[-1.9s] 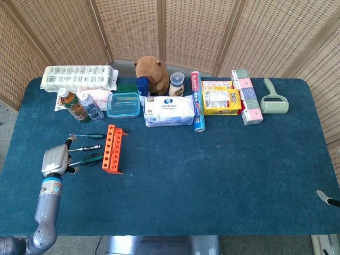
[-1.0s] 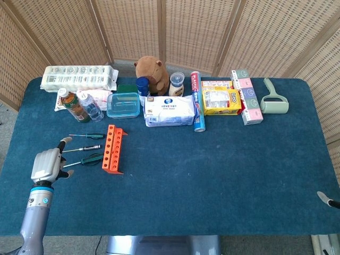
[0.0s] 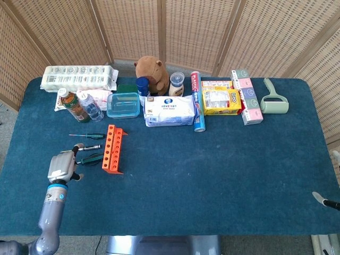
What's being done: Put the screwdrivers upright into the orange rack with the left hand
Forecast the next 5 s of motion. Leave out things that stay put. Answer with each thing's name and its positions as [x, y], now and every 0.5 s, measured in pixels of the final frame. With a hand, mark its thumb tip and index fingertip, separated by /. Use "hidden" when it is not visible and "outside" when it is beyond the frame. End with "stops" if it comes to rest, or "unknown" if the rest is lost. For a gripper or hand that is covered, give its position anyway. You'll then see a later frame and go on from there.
large green screwdriver with strap: [86, 160] [86, 160] [86, 160] [85, 161] [87, 161] [83, 159] [74, 155] [78, 153] [87, 159] [86, 167] [85, 162]
left robot hand: [83, 175]/[83, 145] [91, 172]/[93, 147] [96, 171]/[98, 150] [97, 169]/[99, 156] [97, 167]/[101, 159] [90, 165]/[93, 155] [77, 161]/[80, 149] [75, 159]/[79, 148] [79, 166]/[83, 154] [76, 173]/[82, 161] [76, 168]/[83, 156]
right robot hand: [312, 192]/[333, 151] [314, 192]/[334, 151] [314, 192]/[335, 151] [313, 192]/[334, 151] [312, 193]/[333, 151] [309, 193]/[328, 152] [305, 194]/[321, 153] [302, 194]/[317, 153] [302, 194]/[317, 153] [304, 193]/[320, 152] [304, 193]/[320, 152]

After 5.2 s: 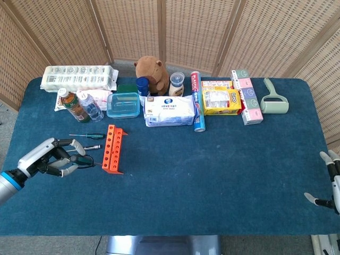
large green screwdriver with strap: [85, 161] [87, 160] [88, 161] [89, 161] [90, 160] [92, 159] [96, 162] [99, 163] stops
left robot hand: [77, 166]/[84, 154] [79, 165]/[86, 154] [81, 165]/[87, 154] [81, 165]/[88, 154] [83, 163]/[89, 152] [85, 162]/[91, 152] [90, 164]/[96, 154] [94, 165]/[100, 155] [95, 164]/[103, 147] [90, 160]/[99, 134] [76, 153]/[81, 131]

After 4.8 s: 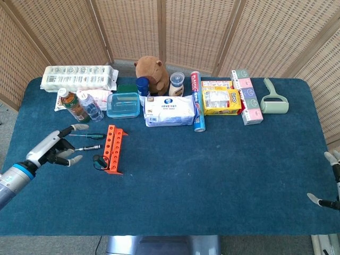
black and silver screwdriver: [85, 149] [85, 149] [85, 149] [85, 149] [85, 149] [85, 149] [85, 149] [85, 148] [85, 146] [87, 140] [85, 135]
left robot hand: [82, 156]/[89, 126] [66, 149]/[70, 138] [73, 152]/[75, 142] [81, 151]/[83, 142] [89, 150]/[91, 142] [92, 152]/[95, 143] [94, 152]/[98, 144] [94, 151]/[98, 145] [93, 150]/[97, 144] [90, 144]/[95, 138] [83, 138]/[88, 132]

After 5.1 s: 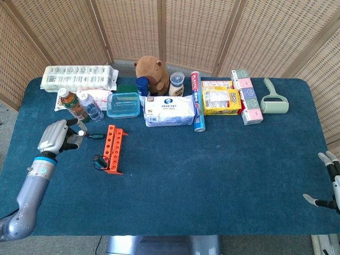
black and silver screwdriver: [85, 134] [79, 138] [83, 151] [88, 152] [91, 150] [94, 150] [99, 149] stops
left robot hand: [81, 137]/[86, 130] [71, 142]/[76, 135] [76, 154]/[82, 148] [81, 154]/[87, 148] [84, 152]/[90, 146] [88, 152]/[93, 145] [93, 150]/[99, 144] [96, 148]/[102, 141] [95, 148]/[100, 141] [96, 149]/[101, 143] [97, 150]/[102, 144]

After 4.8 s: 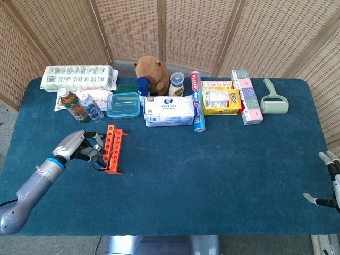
left robot hand: [97, 150]/[102, 145] [97, 149]/[102, 144] [98, 149]/[104, 143] [98, 149]/[104, 143] [99, 150]/[104, 145] [99, 152]/[105, 129] [86, 145]/[90, 120] [79, 143]/[83, 127] [86, 143]/[90, 128] [91, 143]/[96, 128] [94, 142]/[97, 131]
right robot hand: [303, 193]/[319, 153] [304, 193]/[320, 153] [304, 193]/[321, 153] [304, 193]/[321, 152] [304, 193]/[321, 152] [304, 193]/[321, 152] [304, 193]/[320, 152] [306, 193]/[323, 152] [307, 193]/[324, 152] stops

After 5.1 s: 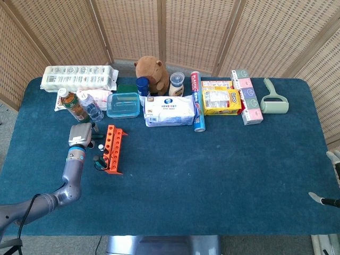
small green screwdriver: [91, 136] [91, 137] [91, 133] [85, 130] [85, 129] [98, 129] [107, 132] [111, 133] [112, 132] [108, 131] [107, 133]
left robot hand: [94, 142]/[98, 131] [94, 142]/[98, 134] [92, 138]/[96, 130] [86, 134]/[88, 125] [86, 133]/[86, 123] [98, 134]/[99, 124] [107, 136]/[108, 127] [111, 137]/[112, 128] [113, 135]/[114, 126] [108, 135]/[108, 125] [106, 137]/[107, 127]
right robot hand: [309, 192]/[327, 152] [309, 192]/[327, 152] [307, 193]/[324, 152] [303, 194]/[319, 153] [299, 194]/[314, 154] [300, 194]/[314, 154] [302, 194]/[317, 153] stops

